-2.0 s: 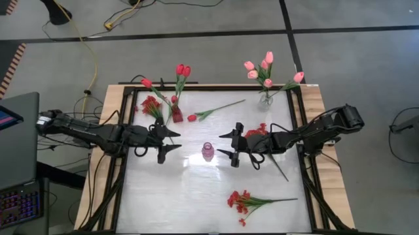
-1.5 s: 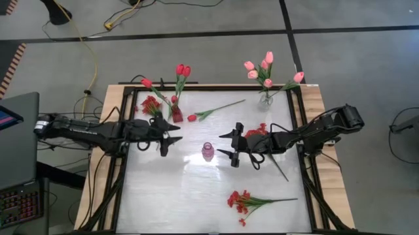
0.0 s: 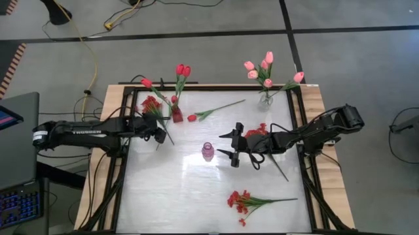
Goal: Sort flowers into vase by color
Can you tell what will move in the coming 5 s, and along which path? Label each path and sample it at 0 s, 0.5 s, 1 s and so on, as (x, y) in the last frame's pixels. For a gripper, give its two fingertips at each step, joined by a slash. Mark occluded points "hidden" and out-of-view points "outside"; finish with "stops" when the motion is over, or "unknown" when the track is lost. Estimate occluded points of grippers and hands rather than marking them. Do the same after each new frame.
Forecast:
red tulip: (167, 122) (167, 122) (167, 122) (168, 117) (157, 102) (144, 81) (156, 96) (175, 105) (186, 96) (191, 94) (194, 94)
red glass vase: (177, 114) (177, 114) (178, 115) (183, 117) (187, 119) stops
robot's left gripper: (158, 127)/(164, 131) (160, 130)/(166, 134) (162, 132)/(166, 135) (163, 130)/(163, 130) (154, 117)/(154, 117) (141, 99)/(141, 99) (159, 120)/(159, 120) (176, 122)/(176, 122) (188, 108)/(188, 108) (192, 102)/(192, 102) (192, 103)/(192, 103)

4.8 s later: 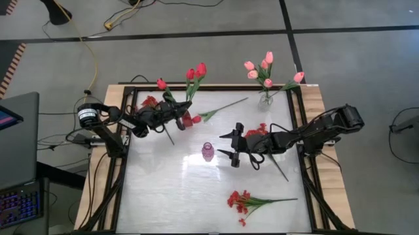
red tulip: (193, 93) (194, 95) (197, 95) (200, 99) (201, 101) (202, 102) (202, 103) (200, 105) (200, 107) (198, 107) (194, 105)
robot's left gripper: (192, 103)/(192, 103) (192, 102)/(192, 102) (193, 104)/(193, 104) (195, 108)/(195, 108) (194, 108)/(195, 111) (195, 109)/(197, 116) (194, 109)/(199, 116) (196, 105)/(200, 112) (199, 104)/(202, 109) (197, 106)/(197, 106) (191, 108)/(191, 108)

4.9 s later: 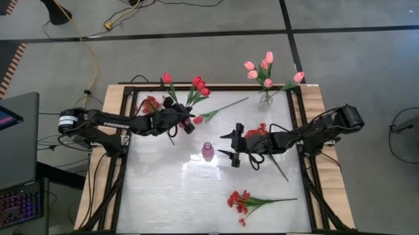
pink glass vase: (208, 152) (208, 152) (208, 152) (208, 152) (208, 152) (208, 152) (208, 152) (208, 152) (209, 147) (210, 139) (210, 136)
robot's left gripper: (192, 108)/(192, 108) (191, 109)/(193, 111) (187, 109)/(191, 117) (179, 121)/(181, 129) (179, 143)/(181, 151) (190, 159)/(191, 168) (197, 172)/(198, 181) (208, 166)/(209, 175) (210, 152)/(211, 161) (211, 144)/(212, 153) (200, 141)/(202, 150)

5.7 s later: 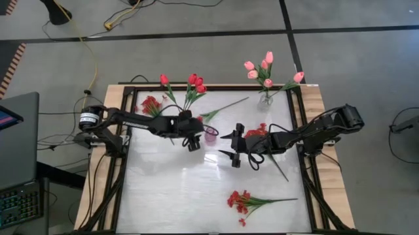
red tulip: (192, 102) (190, 97) (190, 95) (192, 95) (191, 95) (185, 90) (180, 87) stops
red glass vase: (184, 121) (185, 119) (185, 117) (186, 115) (186, 114) (184, 112) stops
smartphone: hidden hidden hidden hidden hidden hidden (353, 228) (340, 218) stops
robot's left gripper: (199, 128)/(201, 136) (201, 120)/(202, 128) (203, 118)/(204, 126) (205, 116)/(207, 124) (207, 113)/(208, 121) (204, 108)/(205, 116) (204, 108)/(206, 116) (206, 113)/(207, 120) (211, 108)/(213, 116) (208, 106)/(211, 114) (207, 111)/(209, 117)

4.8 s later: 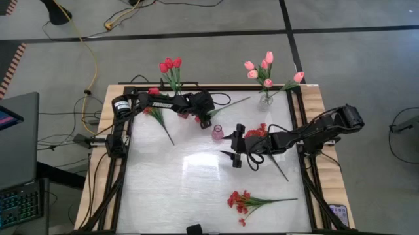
red tulip: (219, 110) (223, 114) (219, 103) (201, 108) (187, 117) (178, 127) (177, 138) (187, 147) (195, 149) stops
robot's left gripper: (207, 110)/(210, 117) (208, 116)/(208, 117) (206, 106)/(206, 106) (191, 105)/(191, 105) (166, 117)/(166, 117) (161, 129)/(161, 129) (165, 144)/(165, 144) (175, 147)/(175, 147) (179, 146)/(179, 146) (180, 146)/(180, 146) (180, 142)/(179, 146)
robot's right gripper: (220, 151)/(222, 138) (221, 151)/(222, 139) (221, 151)/(222, 139) (221, 151)/(222, 139) (220, 151)/(221, 138) (215, 153)/(216, 140) (215, 163)/(213, 148) (209, 151)/(208, 137) (204, 156)/(203, 144) (204, 148)/(204, 146) (206, 147)/(206, 147)

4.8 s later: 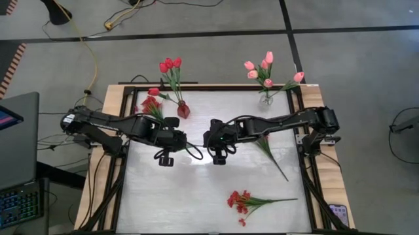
red tulip: (196, 146) (201, 149) (208, 148) (200, 143) (196, 139) (195, 137) (195, 136) (195, 135) (195, 125) (191, 96) (185, 89)
robot's left gripper: (180, 144)/(180, 144) (179, 136)/(178, 144) (165, 127)/(164, 137) (190, 131)/(190, 141) (202, 135)/(202, 145) (202, 137)/(201, 145) (201, 133)/(201, 136) (201, 136)/(201, 136) (203, 131)/(203, 131) (192, 94)/(192, 94) (186, 86)/(186, 86)
robot's right gripper: (205, 147)/(205, 147) (208, 149)/(208, 149) (215, 148)/(215, 147) (207, 143)/(207, 142) (204, 145)/(204, 145) (204, 139)/(204, 139) (203, 138)/(203, 138) (204, 140)/(203, 137) (212, 142)/(211, 131) (225, 145)/(224, 134) (225, 148)/(225, 137)

